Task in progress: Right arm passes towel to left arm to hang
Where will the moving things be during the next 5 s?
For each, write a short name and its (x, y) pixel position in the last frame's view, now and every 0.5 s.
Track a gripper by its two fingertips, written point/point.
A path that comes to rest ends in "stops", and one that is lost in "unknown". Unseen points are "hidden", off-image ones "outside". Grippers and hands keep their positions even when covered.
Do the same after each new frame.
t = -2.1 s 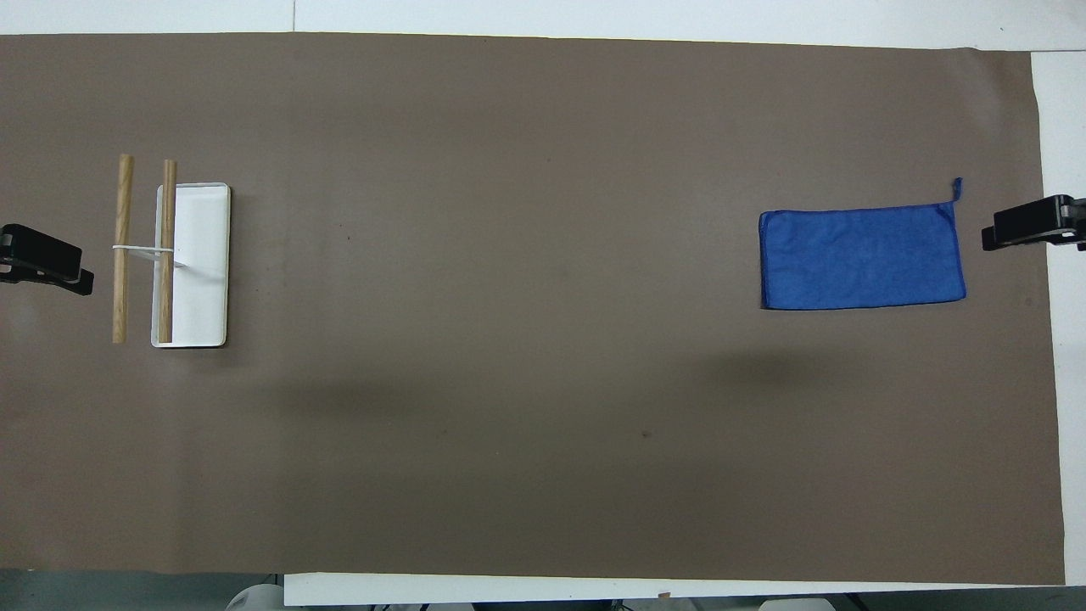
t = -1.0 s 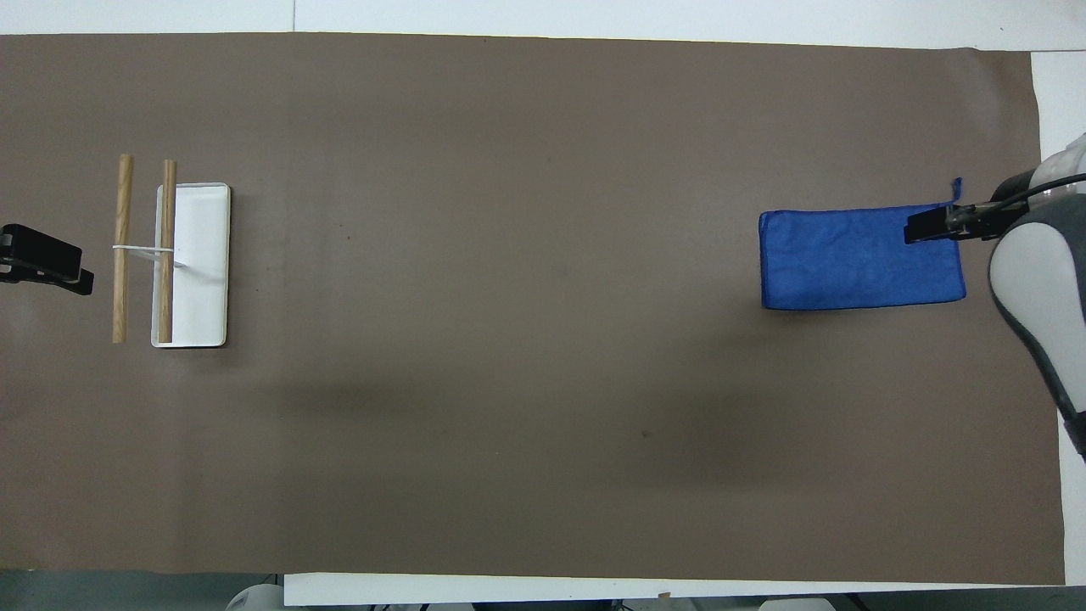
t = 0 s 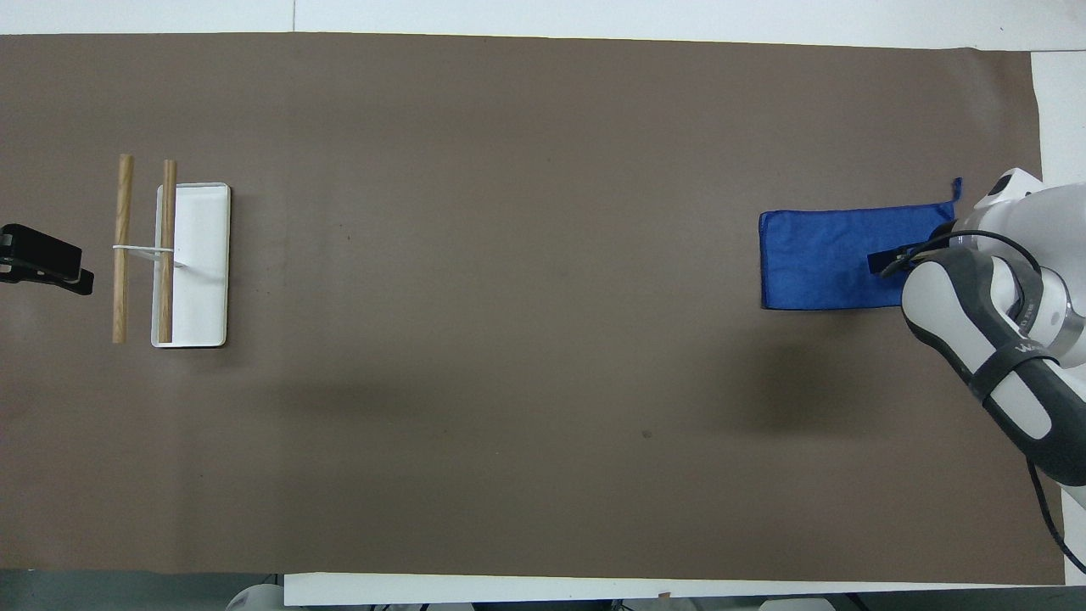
blue towel: (862, 256) (862, 256) (864, 257) (854, 258) (814, 257) (709, 283) (510, 285) (386, 270) (339, 258) stops
robot's left gripper: (80, 284)/outside (80, 284)/outside (80, 284)/outside (80, 284)/outside (78, 263)/outside (154, 191)/(114, 268) (275, 213)/(263, 294) (292, 234)/(298, 315) (297, 241)/(303, 312) (307, 275)/(307, 279) (305, 274)/(305, 275)
robot's right gripper: (927, 254)/(870, 263) (920, 256)/(869, 264) (909, 258)/(873, 264) (887, 259)/(884, 259) (856, 253)/(853, 252) (724, 255)/(721, 254) (538, 260)/(536, 256) (394, 241)/(392, 237) (369, 233)/(368, 229) stops

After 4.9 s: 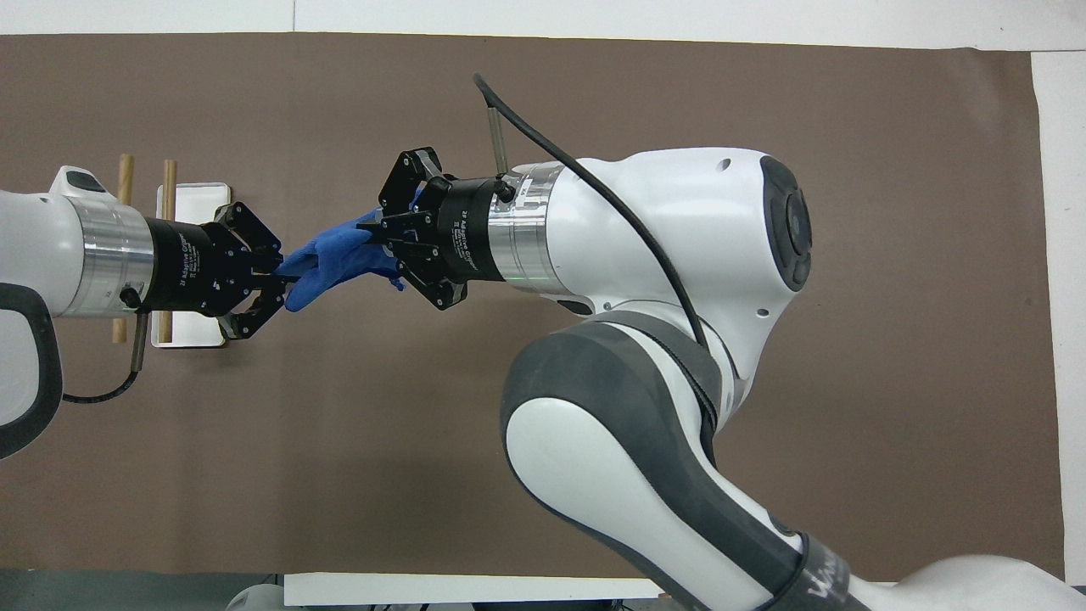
blue towel: (339, 258) (328, 259) (313, 260) (274, 269) (248, 256) (227, 242) (222, 248) (182, 224) (135, 219) (122, 221) (133, 234)
robot's left gripper: (306, 275)/(306, 277) (299, 263)/(299, 264) (277, 238)/(278, 240) (239, 228)/(238, 230) (189, 209)/(188, 210) (177, 206)/(176, 208) (152, 206)/(152, 208) (94, 179)/(94, 181) (32, 173)/(32, 175) outside (10, 199)/(9, 201)
robot's right gripper: (369, 233)/(368, 229) (373, 250)/(363, 214) (430, 284)/(382, 205) (641, 261)/(567, 234) (856, 238)/(775, 224) (1043, 235)/(956, 229) (1012, 231)/(925, 223) (1029, 230)/(939, 221) stops

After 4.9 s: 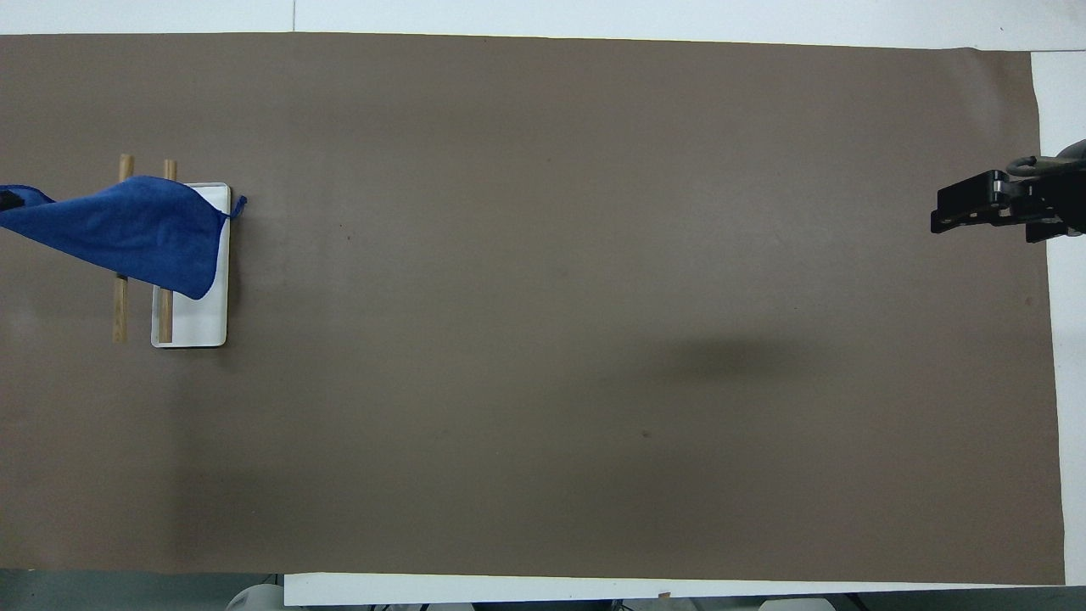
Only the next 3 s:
blue towel: (132, 233) (136, 240) (140, 242) (157, 241) (166, 241) stops
robot's left gripper: (6, 194)/(6, 196) (7, 226)/(6, 228) (2, 228)/outside outside outside (38, 266)/outside (58, 271)/outside

